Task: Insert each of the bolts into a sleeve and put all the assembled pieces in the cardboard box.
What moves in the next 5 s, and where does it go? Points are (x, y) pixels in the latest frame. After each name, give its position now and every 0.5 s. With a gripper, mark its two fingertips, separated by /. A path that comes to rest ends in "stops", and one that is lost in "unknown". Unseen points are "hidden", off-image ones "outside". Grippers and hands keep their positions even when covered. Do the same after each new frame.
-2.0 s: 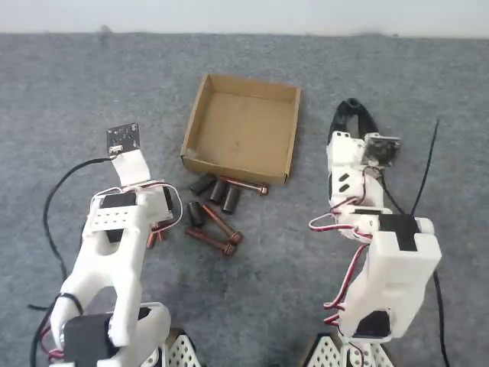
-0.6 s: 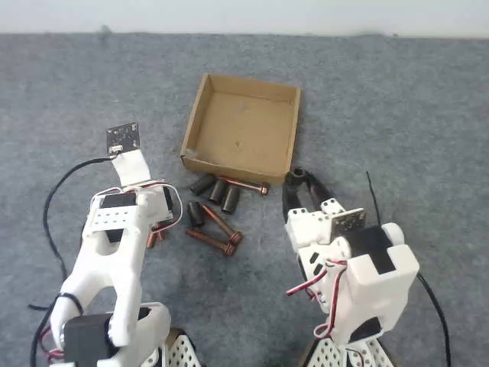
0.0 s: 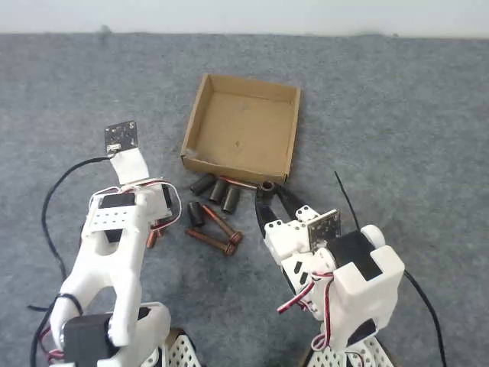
copper bolt: (155, 213) (161, 159) (215, 138) (247, 148) (249, 149) (247, 151) (247, 152) (251, 158) (255, 162) (259, 166) (258, 173)
left gripper: (148, 203)/(157, 201) (155, 152)/(164, 151) (211, 131)/(220, 131) (243, 141)/(252, 141) (245, 141)/(254, 142) (243, 143)/(253, 142) (243, 145)/(254, 144) (247, 150)/(257, 150) (251, 154)/(261, 155) (255, 159)/(265, 161) (254, 167)/(264, 168)

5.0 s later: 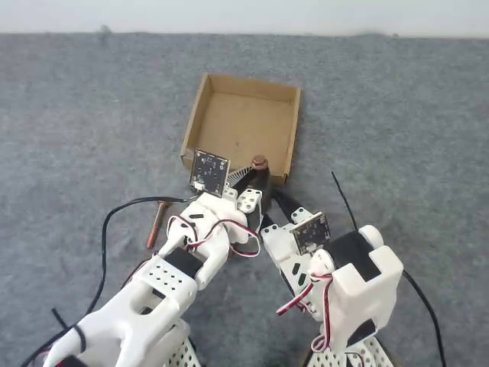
black sleeve: hidden hidden hidden (267, 194) (267, 195) (267, 195) (267, 194) (267, 194) (267, 194) (281, 180) (294, 166)
copper bolt: (258, 173) (260, 184) (261, 189) (265, 189) (267, 191) (267, 193) (267, 193) (267, 193) (267, 193) (281, 179) (294, 166)
left gripper: (254, 167)/(264, 168) (256, 178)/(266, 180) (256, 182)/(267, 185) (259, 184)/(287, 195) (258, 183)/(296, 200) (249, 175)/(287, 189) (237, 164)/(277, 174) (189, 167)/(229, 166) (132, 173)/(170, 161) (127, 180)/(153, 172) (122, 186)/(136, 183)
right gripper: (258, 196)/(273, 190) (258, 196)/(273, 190) (258, 196)/(274, 190) (259, 196)/(276, 189) (260, 196)/(277, 189) (260, 196)/(277, 189) (260, 196)/(277, 189) (260, 196)/(277, 189) (261, 196)/(277, 190) (273, 180)/(291, 175) (286, 165)/(304, 160)

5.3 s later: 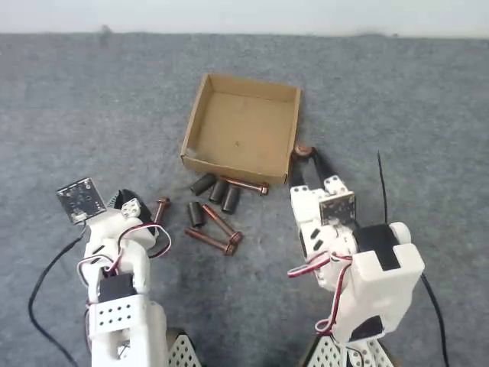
black sleeve: (302, 158) (283, 128) (268, 104) (265, 99) hidden hidden hidden hidden hidden hidden hidden
copper bolt: (302, 158) (283, 129) (268, 106) (267, 111) (270, 137) (269, 141) (268, 146) hidden hidden hidden hidden
right gripper: (294, 155)/(313, 151) (275, 127)/(293, 123) (260, 104)/(277, 100) (258, 107)/(274, 103) (262, 134)/(278, 131) (260, 139)/(280, 134) (258, 144)/(282, 138) (252, 169)/(278, 161) (233, 199)/(258, 194) (225, 195)/(249, 193) (223, 196)/(247, 195)

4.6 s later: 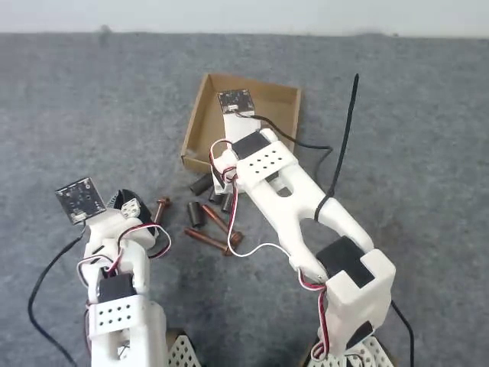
black sleeve: (231, 200) (231, 200) (231, 200) (230, 201) (230, 202) (231, 204) (242, 205) (289, 195) (325, 207) (348, 224) (362, 237)
left gripper: (119, 190)/(126, 190) (127, 188)/(134, 188) (132, 187)/(138, 187) (132, 187)/(138, 187) (132, 187)/(138, 187) (132, 187)/(138, 187) (132, 187)/(138, 187) (132, 187)/(138, 187) (132, 187)/(138, 187) (133, 189)/(139, 189) (136, 199)/(143, 198)
right gripper: (224, 193)/(248, 191) (223, 197)/(247, 196) (223, 200)/(245, 200) (223, 202)/(242, 201) (222, 205)/(238, 203) (223, 208)/(239, 206) (234, 208)/(250, 206) (281, 198)/(297, 196) (317, 208)/(333, 208) (340, 224)/(356, 226) (355, 236)/(371, 240)

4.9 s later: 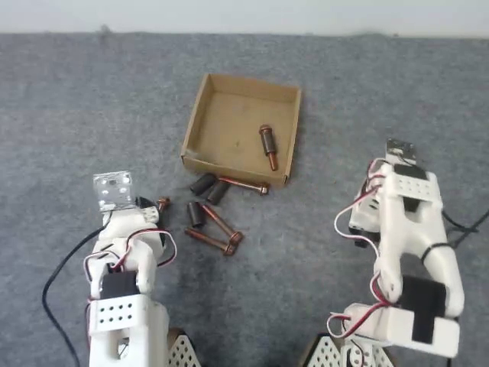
black sleeve: (361, 237) (366, 238) (370, 239) stops
left gripper: (135, 198)/(142, 197) (138, 204)/(146, 203) (141, 209)/(149, 209) (151, 217)/(158, 221) (172, 227)/(176, 240) (192, 238)/(193, 260) (206, 243)/(205, 269) (208, 240)/(208, 264) (214, 237)/(212, 265) (215, 237)/(213, 255) (216, 239)/(218, 251)
right gripper: (354, 236)/(370, 239) (358, 237)/(374, 240) (362, 238)/(378, 242) stops

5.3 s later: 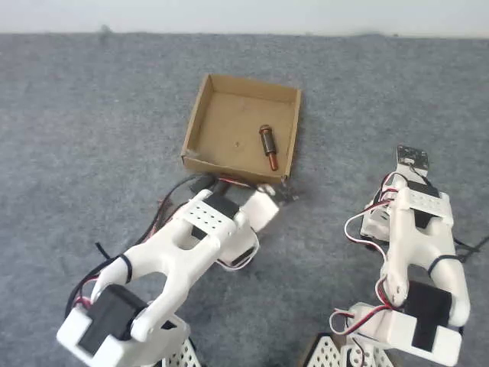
black sleeve: (372, 240) (372, 240) (372, 240) (372, 240) (372, 240) (372, 240) (372, 240) (370, 230) (357, 179) (342, 133) (312, 108)
left gripper: (219, 239)/(226, 247) (219, 240)/(227, 246) (219, 239)/(227, 246) (219, 239)/(227, 245) (218, 241)/(226, 247) (201, 235)/(210, 240) (165, 209)/(174, 211) (136, 188)/(145, 187) (133, 183)/(142, 181) (130, 179)/(139, 177) (129, 179)/(138, 177)
right gripper: (364, 239)/(380, 242) (364, 239)/(380, 242) (364, 239)/(380, 242) (364, 239)/(380, 242) (364, 239)/(380, 242) (364, 239)/(380, 242) (364, 239)/(380, 242) (362, 228)/(378, 232) (350, 177)/(366, 178) (335, 131)/(351, 130) (304, 108)/(321, 106)

